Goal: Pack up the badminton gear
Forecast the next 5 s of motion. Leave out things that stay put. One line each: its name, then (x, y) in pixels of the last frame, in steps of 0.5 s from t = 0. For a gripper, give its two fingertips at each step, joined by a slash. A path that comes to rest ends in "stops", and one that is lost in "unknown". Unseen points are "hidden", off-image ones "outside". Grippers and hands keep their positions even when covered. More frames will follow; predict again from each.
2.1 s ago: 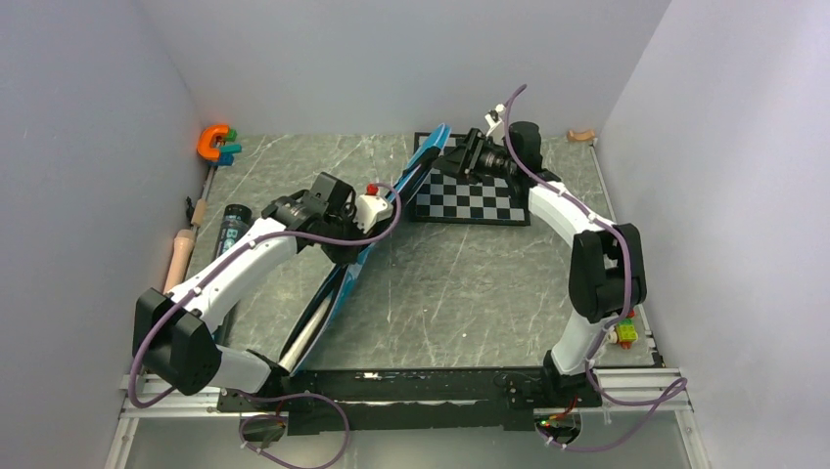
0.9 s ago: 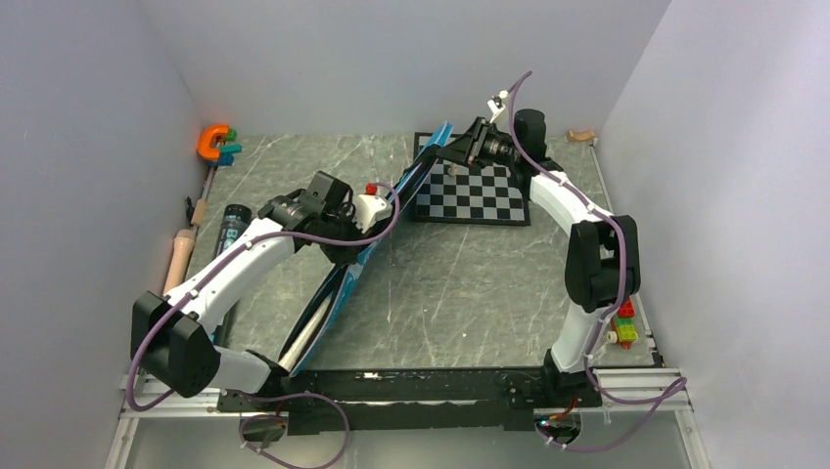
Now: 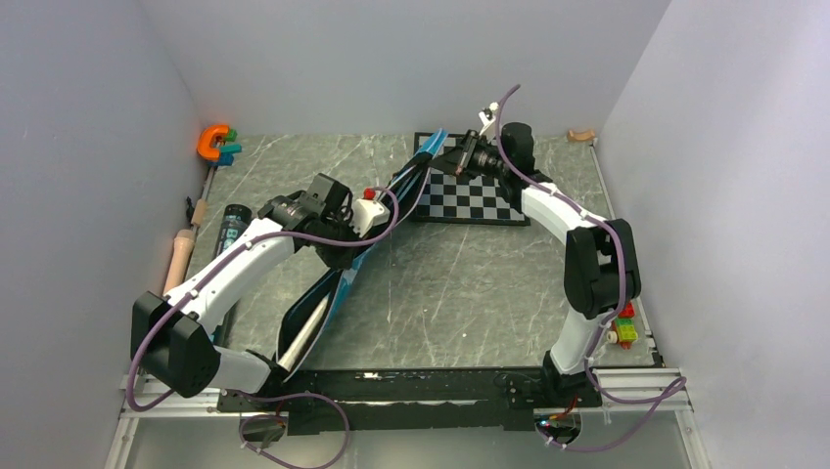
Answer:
blue racket bag: (362, 244) (364, 242) (363, 244) (364, 244) (365, 244) (362, 244) (357, 242) (339, 234) (343, 227) (346, 225) (354, 227)
robot's left gripper: (350, 266)/(350, 266) (350, 266)/(350, 266) (350, 265)/(350, 265) (350, 265)/(350, 265) (350, 265)/(350, 265) (348, 264)/(348, 264) (346, 262)/(346, 262) (338, 236)/(338, 237) (341, 231)/(341, 231) (345, 230)/(345, 230) (353, 234)/(356, 235)
robot's right gripper: (429, 165)/(429, 165) (433, 169)/(434, 170) (437, 162)/(440, 164) (437, 164)/(437, 164) (435, 170)/(435, 170) (400, 203)/(400, 203) (388, 211)/(395, 214) (381, 197)/(402, 203) (356, 200)/(379, 208) (347, 191)/(368, 200) (361, 199)/(361, 199)

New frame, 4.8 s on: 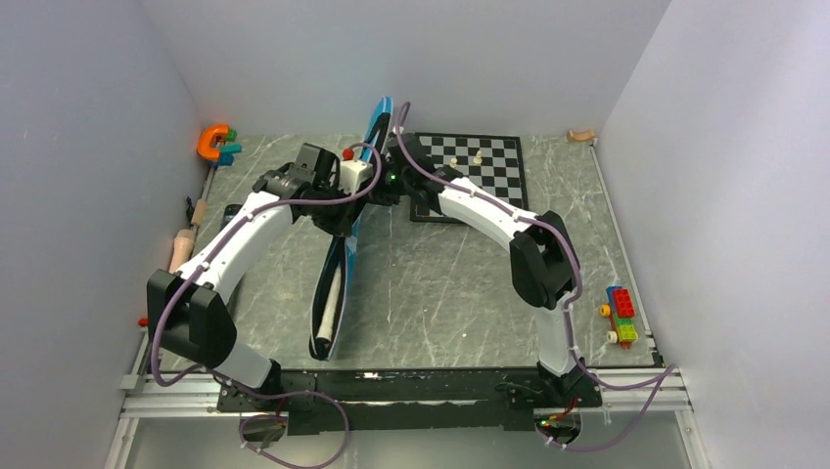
blue racket bag: (349, 224) (363, 233) (364, 237) (368, 237) (374, 235) (376, 240) (374, 240) (374, 185) (376, 213) (360, 234) (355, 242)
robot's left gripper: (351, 233)/(351, 233) (355, 217)/(372, 228) (332, 207)/(335, 209) (361, 264)/(361, 264) (364, 260)/(364, 260) (366, 257)/(366, 257) (365, 248)/(365, 248) (307, 184)/(326, 195) (291, 190)/(310, 201) (294, 203)/(312, 214) (295, 186)/(314, 221)
robot's right gripper: (357, 197)/(360, 198) (370, 208)/(370, 209) (377, 214)/(377, 214) (363, 217)/(379, 223) (369, 223)/(382, 240) (387, 228)/(392, 250) (384, 249)/(385, 252) (359, 185)/(360, 185) (380, 238)/(380, 238) (398, 220)/(398, 220) (401, 228)/(401, 228)

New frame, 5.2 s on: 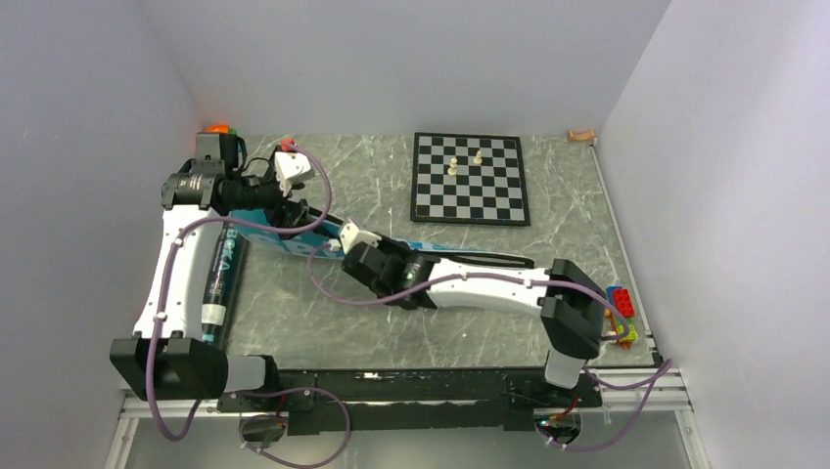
blue racket bag: (357, 246) (346, 260) (355, 260) (366, 253) (371, 254) (374, 257) (375, 261) (362, 266) (363, 263) (368, 256) (370, 255)
black shuttlecock tube: (222, 279) (222, 279) (222, 279) (222, 279) (222, 279) (222, 279) (221, 278) (215, 277) (204, 276) (196, 276) (190, 277)
robot's left gripper: (306, 187)/(320, 223) (332, 212)/(330, 252) (337, 219)/(337, 257) (343, 240)/(343, 248) (349, 228)/(349, 229) (346, 253)/(346, 254) (343, 265)/(344, 268) (328, 292)/(330, 298) (332, 290)/(332, 290) (341, 266)/(341, 266) (342, 263)/(342, 263)
robot's right gripper: (403, 243)/(403, 243) (399, 251)/(399, 251) (406, 254)/(406, 254) (405, 253)/(405, 253) (405, 243)/(419, 236) (424, 246)/(443, 240) (388, 263)/(404, 260) (381, 260)/(391, 259) (373, 263)/(382, 264) (368, 258)/(374, 262) (367, 257)/(370, 259)

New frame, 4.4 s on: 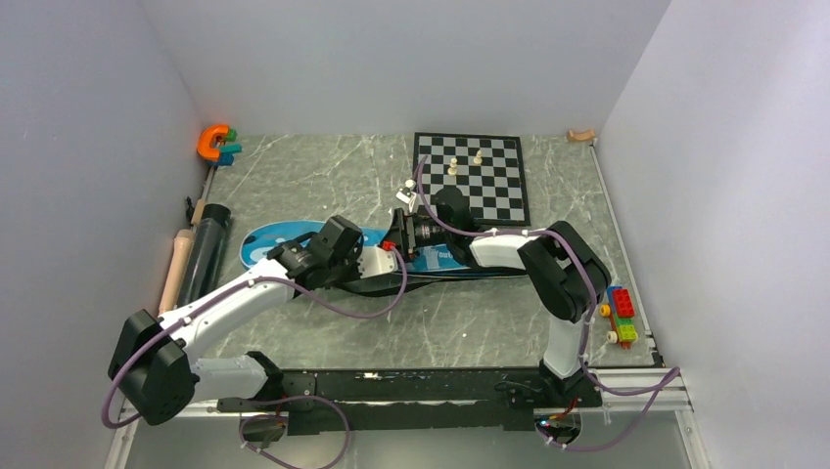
robot's left gripper: (340, 267)/(340, 267) (342, 263)/(342, 263) (342, 262)/(342, 262) (343, 261)/(343, 261) (343, 261)/(343, 261) (345, 248)/(345, 248) (341, 248)/(341, 248) (335, 222)/(346, 247) (378, 227)/(384, 251) (381, 238)/(381, 238) (370, 235)/(370, 235)
robot's right gripper: (368, 259)/(374, 263) (367, 257)/(371, 259) (366, 256)/(368, 258) (365, 254)/(365, 255) (366, 253)/(366, 253) (376, 235)/(376, 235) (387, 231)/(387, 231) (399, 227)/(399, 227) (404, 228)/(404, 228) (412, 228)/(412, 228) (439, 226)/(439, 226)

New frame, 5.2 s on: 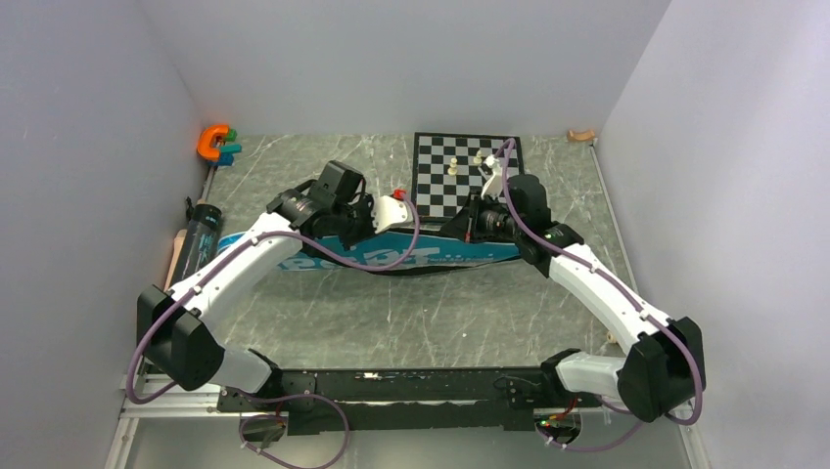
blue racket bag: (363, 249) (345, 256) (334, 261) (337, 262) (345, 264) (356, 265) (361, 263) (361, 264) (359, 271) (353, 270) (351, 271)
robot's left gripper: (370, 235)/(370, 235) (353, 239)/(353, 240) (342, 252)/(342, 253) (340, 250)/(340, 250) (343, 240)/(342, 254) (379, 252)/(376, 275) (392, 255)/(389, 270) (395, 231)/(390, 256) (378, 240)/(369, 274) (366, 235)/(362, 277) (380, 236)/(379, 273)
robot's right gripper: (443, 228)/(443, 228) (449, 238)/(475, 232) (436, 265)/(459, 245) (432, 280)/(447, 263) (441, 275)/(442, 275) (442, 280)/(442, 280) (443, 281)/(444, 281) (437, 283)/(437, 283) (437, 277)/(437, 277) (437, 273)/(438, 273) (436, 270)/(437, 269)

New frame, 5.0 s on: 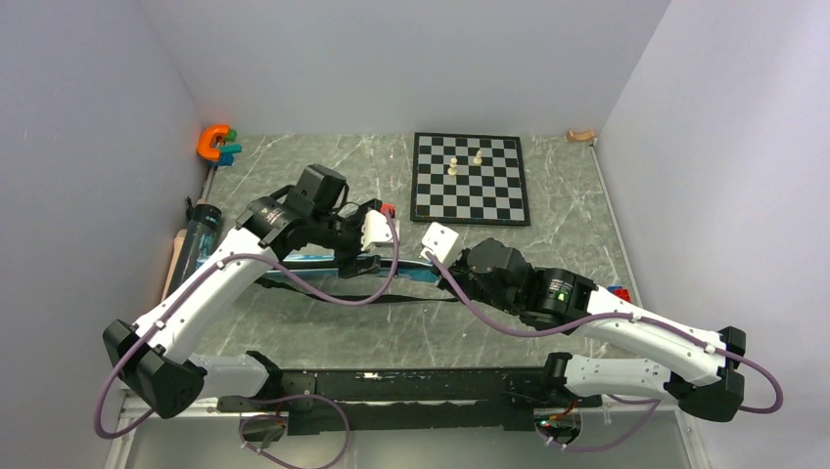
blue racket bag: (351, 271) (349, 271) (349, 265) (351, 249) (357, 242) (361, 246) (359, 249) (359, 250) (358, 253) stops
robot's left gripper: (381, 238)/(380, 271) (389, 253)/(385, 277) (383, 264)/(383, 264) (386, 239)/(386, 239) (389, 228)/(389, 229) (393, 229)/(393, 230) (396, 231)/(396, 231) (397, 231)/(397, 231) (396, 234)/(396, 234) stops
robot's right gripper: (436, 269)/(437, 269) (435, 269)/(436, 269) (435, 265)/(436, 263) (445, 205)/(474, 191) (420, 227)/(439, 220) (402, 219)/(412, 215) (396, 222)/(402, 219) (394, 222)/(398, 220) (395, 228)/(398, 225) (396, 224)/(396, 222) (404, 221)/(404, 221)

